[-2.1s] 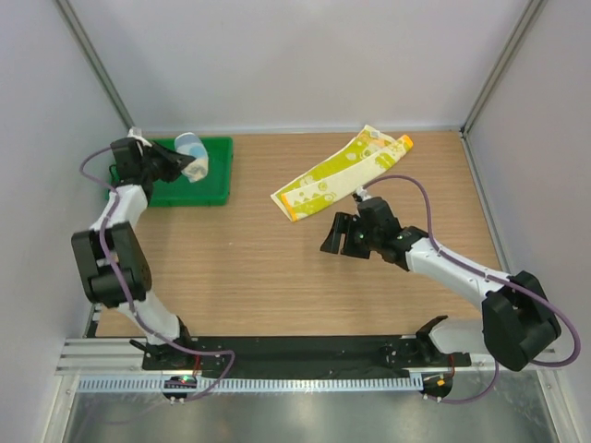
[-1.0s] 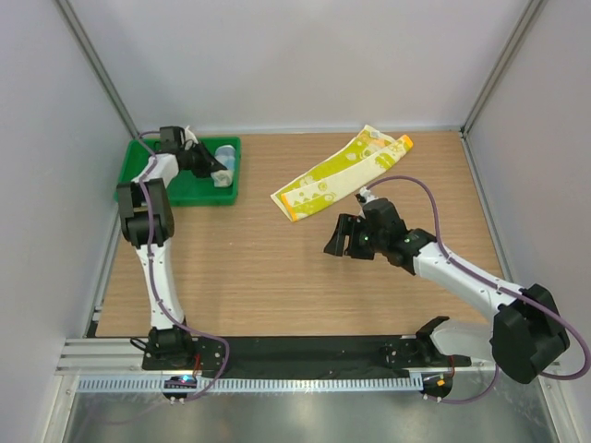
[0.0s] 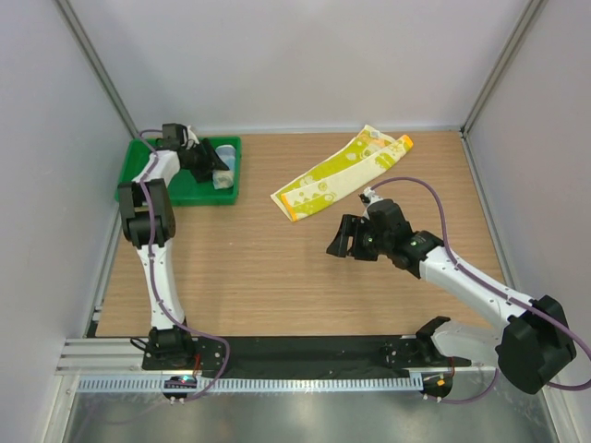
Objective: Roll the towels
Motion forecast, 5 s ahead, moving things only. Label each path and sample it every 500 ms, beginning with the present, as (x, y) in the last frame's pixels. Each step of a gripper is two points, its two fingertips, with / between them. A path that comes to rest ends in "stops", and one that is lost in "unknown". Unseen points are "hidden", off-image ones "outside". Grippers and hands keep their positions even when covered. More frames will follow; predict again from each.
yellow-green patterned towel: (341, 174) (341, 174) (341, 174) (341, 174) (341, 174) (341, 174) (341, 174) (335, 184) (328, 198) (321, 210) (321, 210)
robot's left gripper: (219, 178)/(229, 169) (215, 180)/(227, 169) (209, 180)/(225, 164) (186, 170)/(204, 153) (178, 162)/(209, 149) (174, 224)/(206, 213) (173, 226)/(205, 215) (174, 225)/(204, 215) (195, 225)/(221, 220) (256, 245)/(271, 244) (265, 241)/(278, 240)
robot's right gripper: (328, 250)/(347, 253) (328, 250)/(347, 253) (328, 250)/(347, 252) (329, 249)/(349, 250) (313, 230)/(334, 229) (283, 216)/(300, 212) (294, 216)/(295, 216) (305, 229)/(305, 229) (300, 247)/(329, 251) (336, 232)/(366, 238) (341, 242)/(371, 247)

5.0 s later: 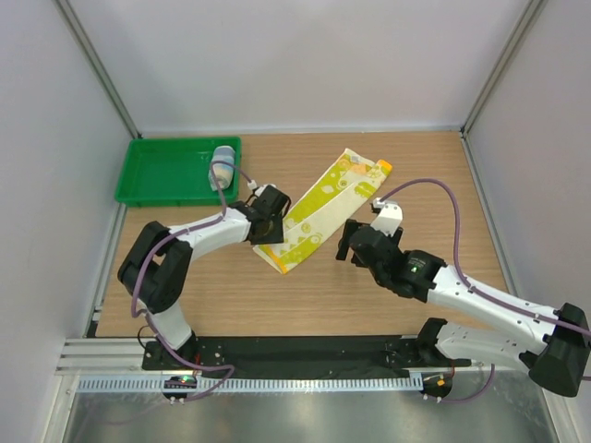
robot's left gripper: (265, 241)/(278, 240) (264, 242)/(275, 241) (265, 243)/(272, 242) (269, 243)/(269, 243) (277, 241)/(277, 241) (312, 288)/(315, 290) (261, 235)/(276, 235) (264, 242)/(276, 242) (264, 243)/(276, 243) (268, 244)/(272, 244) (262, 244)/(265, 244)
robot's right gripper: (341, 242)/(371, 247) (337, 246)/(367, 249) (337, 245)/(367, 248) (338, 246)/(368, 249) (344, 236)/(375, 240) (378, 202)/(410, 213) (360, 223)/(391, 230) stops

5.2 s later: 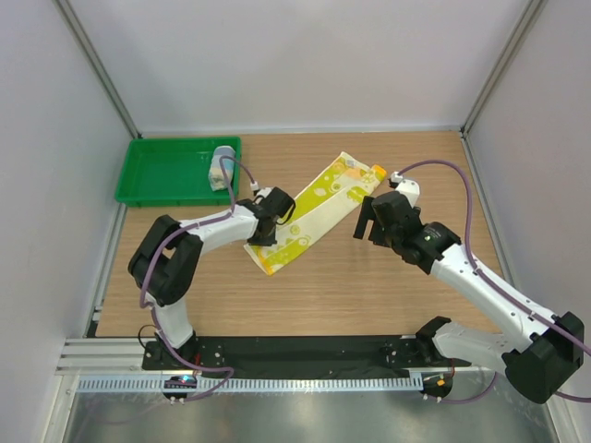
yellow-green patterned towel: (314, 212) (313, 212) (310, 225) (306, 240) (303, 242) (322, 257) (323, 265) (323, 263) (323, 256) (323, 252) (323, 247)
robot's left gripper: (258, 243)/(261, 243) (262, 237)/(262, 237) (295, 286)/(295, 286) (274, 306)/(274, 306) (248, 300)/(281, 313) (239, 280)/(271, 280) (247, 262)/(277, 261) (248, 261)/(278, 261) (248, 248)/(278, 248) (241, 229)/(270, 229) (227, 207)/(259, 201)
robot's right gripper: (359, 226)/(389, 233) (358, 227)/(388, 233) (378, 212)/(410, 222) (366, 202)/(393, 210) (351, 207)/(372, 215) (377, 226)/(397, 240) (389, 248)/(411, 265) (361, 252)/(380, 258) (363, 231)/(381, 238) (361, 226)/(379, 234) (358, 206)/(382, 213)

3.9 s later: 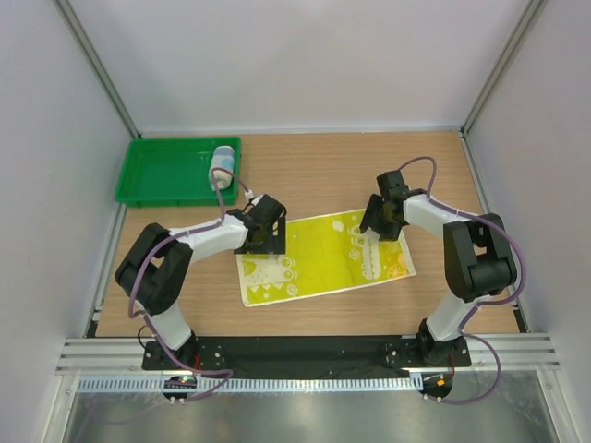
yellow-green patterned towel: (323, 257) (323, 252) (323, 248) (323, 245) (323, 245) (323, 245) (323, 245) (323, 245) (320, 245) stops
robot's left gripper: (248, 252)/(278, 251) (241, 230)/(270, 229) (231, 208)/(263, 204) (227, 242)/(253, 234) (222, 286)/(243, 274) (232, 291)/(248, 281) (247, 285)/(250, 283) (244, 284)/(244, 284) (239, 279)/(239, 279) (236, 280)/(236, 280) (234, 280)/(234, 280)
robot's right gripper: (363, 232)/(381, 239) (362, 226)/(380, 234) (357, 214)/(380, 220) (376, 217)/(406, 229) (377, 229)/(406, 241) (379, 234)/(409, 247) (381, 236)/(411, 249) (393, 244)/(419, 261) (393, 258)/(414, 274) (396, 264)/(409, 275) (398, 267)/(407, 275)

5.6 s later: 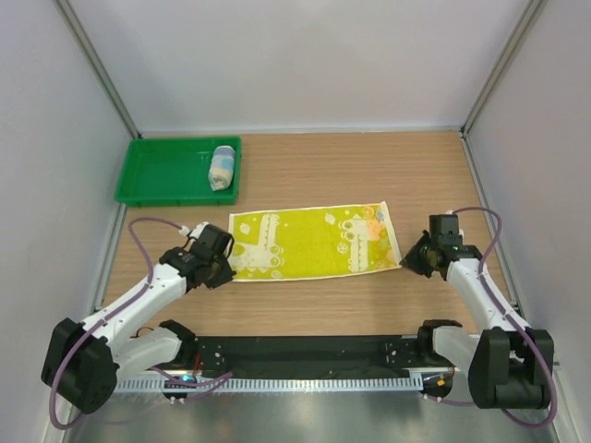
yellow-green patterned towel: (312, 244) (309, 252) (309, 241) (309, 238) (308, 236) (308, 235) (308, 235) (309, 235) (310, 235) (320, 236) (329, 237)
robot's left gripper: (229, 278)/(229, 278) (224, 277)/(224, 277) (223, 248)/(223, 248) (221, 237)/(221, 237) (224, 226)/(224, 226) (207, 224)/(234, 209) (202, 234)/(232, 219) (194, 233)/(226, 223) (194, 234)/(226, 225) (194, 235)/(226, 226) (190, 240)/(222, 231)
robot's right gripper: (403, 263)/(403, 263) (401, 264)/(401, 264) (402, 235)/(402, 235) (397, 224)/(398, 224) (394, 215)/(394, 215) (388, 199)/(409, 218) (389, 232)/(407, 247) (388, 241)/(400, 251) (391, 244)/(395, 247) (405, 247)/(405, 247) (418, 235)/(419, 235)

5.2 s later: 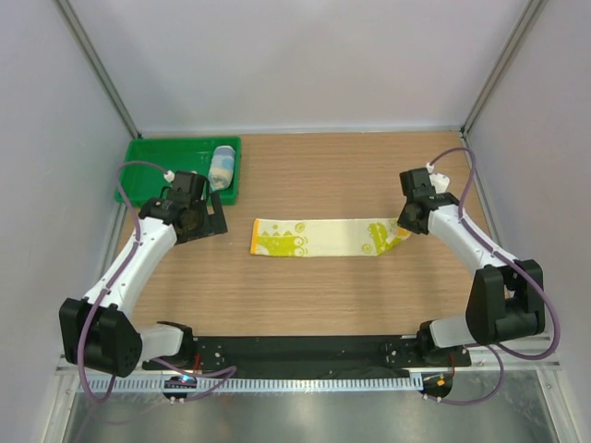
yellow-green patterned towel: (330, 237) (320, 236) (311, 236) (302, 236) (293, 235) (293, 235) (293, 235) (293, 236) (295, 238) (297, 244) (297, 244)
robot's left gripper: (189, 239)/(221, 231) (186, 239)/(219, 230) (186, 239)/(219, 230) (185, 239)/(219, 230) (184, 239)/(217, 230) (187, 241)/(220, 232) (225, 237)/(256, 230) (253, 229)/(279, 222) (269, 235)/(277, 233) (271, 244)/(271, 244) (254, 245)/(254, 245)
robot's right gripper: (410, 227)/(410, 227) (363, 208)/(364, 208) (318, 201)/(318, 201) (286, 211)/(287, 211) (246, 232)/(271, 228) (286, 204)/(315, 205) (327, 243)/(348, 248) (325, 244)/(333, 246) (331, 247)/(336, 249) stops

